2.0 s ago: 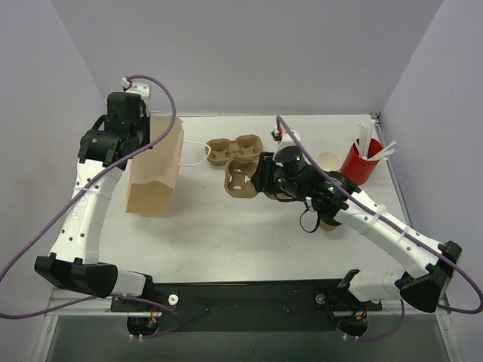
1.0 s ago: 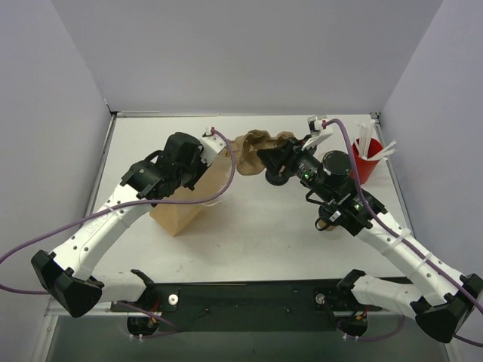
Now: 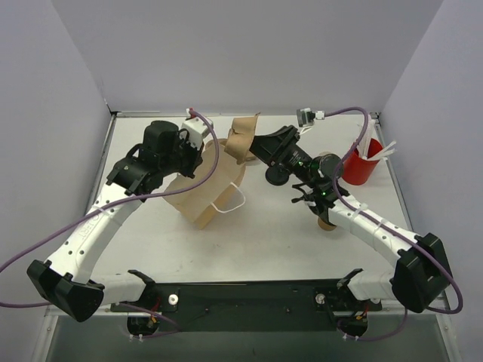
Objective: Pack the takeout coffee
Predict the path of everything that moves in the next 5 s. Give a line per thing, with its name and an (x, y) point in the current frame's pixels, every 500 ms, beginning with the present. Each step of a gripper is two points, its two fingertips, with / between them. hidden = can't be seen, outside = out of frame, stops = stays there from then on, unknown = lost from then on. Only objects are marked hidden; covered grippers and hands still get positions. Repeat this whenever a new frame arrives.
brown paper bag: (205, 185) (207, 184) (208, 184) (211, 187) (214, 193) (221, 200) (228, 205) (232, 207) (233, 209) stops
brown pulp cup carrier: (241, 139) (231, 161) (220, 182) (216, 193) (216, 195) (221, 200) (228, 203) (231, 204) stops
robot's left gripper: (201, 160)/(201, 160) (200, 156)/(200, 156) (204, 153)/(204, 153) (205, 155)/(205, 155) (212, 164)/(212, 164) (221, 167)/(221, 167) (232, 168)/(232, 168) (226, 167)/(231, 168) (210, 164)/(224, 169) (209, 177)/(219, 182) (205, 181)/(217, 187)
robot's right gripper: (240, 140)/(239, 139) (226, 157)/(226, 157) (220, 182)/(221, 179) (216, 194)/(219, 189) (217, 194)/(222, 187) (223, 195)/(228, 188) (230, 194)/(235, 188) (235, 200)/(240, 193) (235, 201)/(240, 195) stops

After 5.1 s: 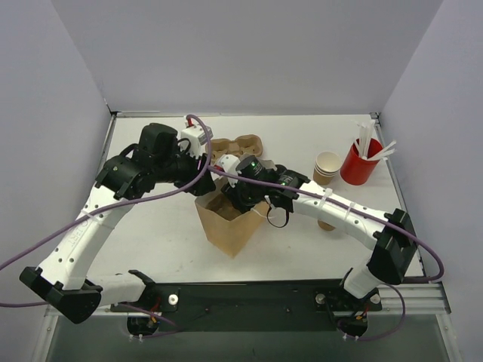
brown paper bag: (235, 209) (238, 206) (240, 202) (240, 198) (243, 181) (245, 188) (243, 183) (243, 185) (244, 188) stops
brown pulp cup carrier: (235, 203) (237, 201) (239, 199) (239, 197) (240, 189) (244, 193) (242, 189) (243, 186) stops
robot's left gripper: (204, 181)/(216, 188) (208, 190)/(214, 194) (213, 189)/(213, 189) (212, 188)/(212, 188) (216, 179)/(216, 179) (218, 187)/(218, 187) (218, 184)/(218, 184) (220, 191)/(220, 191) stops
robot's right gripper: (235, 204)/(239, 197) (239, 206)/(243, 200) (241, 203)/(246, 197) (239, 206)/(249, 193) (235, 203)/(251, 185) (232, 202)/(249, 184) (226, 193)/(246, 177) (221, 170)/(244, 161) (253, 140)/(276, 138) (256, 155)/(274, 154) (256, 164)/(265, 163)

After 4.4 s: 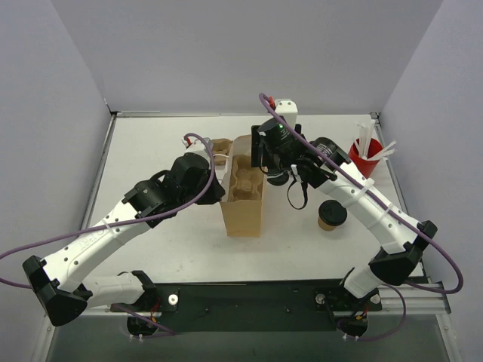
brown paper bag: (244, 189) (244, 190) (244, 191) (242, 192) (242, 192) (241, 192) (239, 189) (237, 185) (233, 189) stops
brown pulp cup carrier: (245, 183) (244, 183) (242, 183) (241, 184) (241, 184) (240, 184) (239, 182) (237, 179) (234, 183) stops
robot's left gripper: (223, 191)/(223, 191) (223, 190)/(223, 190) (223, 178)/(231, 178) (216, 171)/(226, 172) (210, 165)/(221, 166) (216, 168)/(226, 170) (218, 171)/(218, 171) (218, 174)/(218, 174) (214, 164)/(214, 164) (210, 173)/(210, 173) (211, 175)/(211, 175)
robot's right gripper: (256, 154)/(276, 153) (255, 163)/(266, 162) (258, 167)/(258, 167) (257, 166)/(257, 166) (257, 166)/(257, 166) (257, 166)/(257, 166) (260, 165)/(260, 165) (257, 169)/(257, 169) (253, 162)/(253, 162) (254, 171)/(254, 171) (254, 171)/(254, 171)

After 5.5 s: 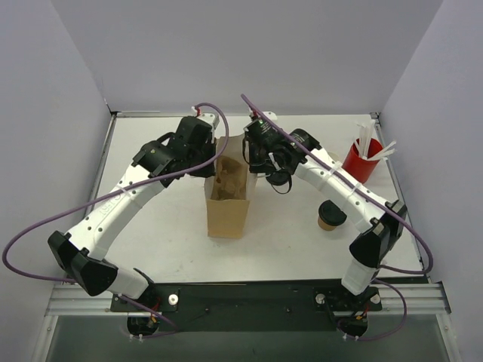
brown paper bag: (229, 188) (232, 192) (240, 192) stops
brown pulp cup carrier: (229, 182) (235, 187) (241, 188) stops
robot's left gripper: (212, 169)/(212, 169) (207, 184)/(221, 185) (209, 170)/(225, 172) (208, 165)/(224, 167) (204, 159)/(220, 161) (205, 158)/(221, 160) stops
robot's right gripper: (252, 168)/(253, 168) (247, 170)/(261, 169) (242, 164)/(263, 162) (249, 152)/(275, 151) (294, 146)/(322, 149) (314, 201)/(339, 208) (325, 205)/(346, 215) stops

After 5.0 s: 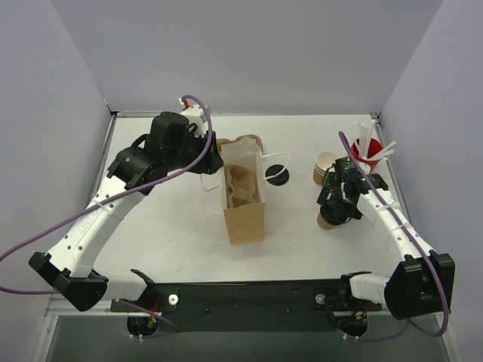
brown paper bag: (244, 192) (244, 192) (244, 192) (244, 192) (244, 192) (244, 192) (244, 192) (244, 192) (244, 192) (237, 187) (233, 187)
brown pulp cup carrier: (243, 189) (243, 189) (243, 189) (243, 189) (243, 189) (243, 189) (243, 189) (243, 189) (243, 189) (237, 189) (232, 189)
coffee cup with black lid: (331, 215) (332, 215) (332, 215) (332, 215) (331, 214) (334, 200) (332, 182) (328, 173) (322, 170) (316, 164) (296, 159)
robot's left gripper: (208, 160)/(223, 162) (208, 160)/(223, 163) (209, 161)/(223, 163) (208, 160)/(223, 163) (209, 161)/(224, 163) (208, 160)/(222, 163) (211, 164)/(225, 168) (213, 167)/(226, 171) (215, 174)/(226, 177) (223, 169)/(223, 169) (235, 171)/(235, 171)
robot's right gripper: (324, 206)/(345, 214) (322, 206)/(344, 214) (323, 207)/(345, 215) (322, 206)/(343, 214) (323, 205)/(342, 212) (326, 194)/(346, 202) (329, 174)/(350, 181) (327, 166)/(348, 174) (322, 165)/(342, 171) (319, 158)/(338, 164) (302, 150)/(320, 157)

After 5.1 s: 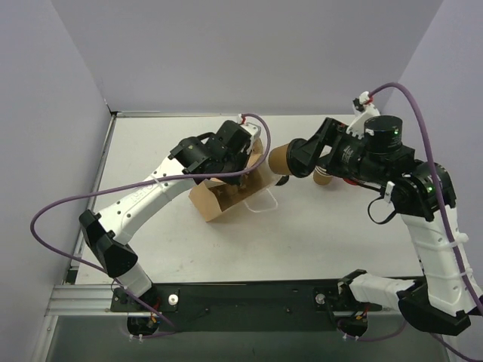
brown paper bag: (232, 187) (232, 189) (250, 183) (251, 185) (259, 182) (262, 186) (262, 192) (260, 197) stops
brown pulp cup carrier: (231, 189) (230, 191) (248, 191) (250, 193) (256, 190) (259, 196) (260, 199) (259, 203) hidden hidden hidden
coffee cup with black lid: (291, 158) (278, 170) (272, 173) (269, 177) (267, 168) (267, 187) (260, 183) (259, 192) (258, 197) stops
robot's left gripper: (237, 178)/(237, 178) (241, 172)/(241, 172) (248, 165)/(248, 165) (245, 177)/(245, 177) (242, 168)/(242, 168) (239, 176)/(239, 176) (242, 178)/(242, 178) (237, 180)/(237, 180) (234, 182)/(234, 182) stops
robot's right gripper: (294, 153)/(312, 159) (272, 168)/(292, 172) (271, 166)/(290, 171) (267, 170)/(287, 174) (261, 162)/(283, 163) (259, 182)/(281, 181) (251, 173)/(273, 171) (250, 191)/(271, 187) (251, 195)/(272, 191) (250, 201)/(270, 196) (250, 205)/(270, 199)

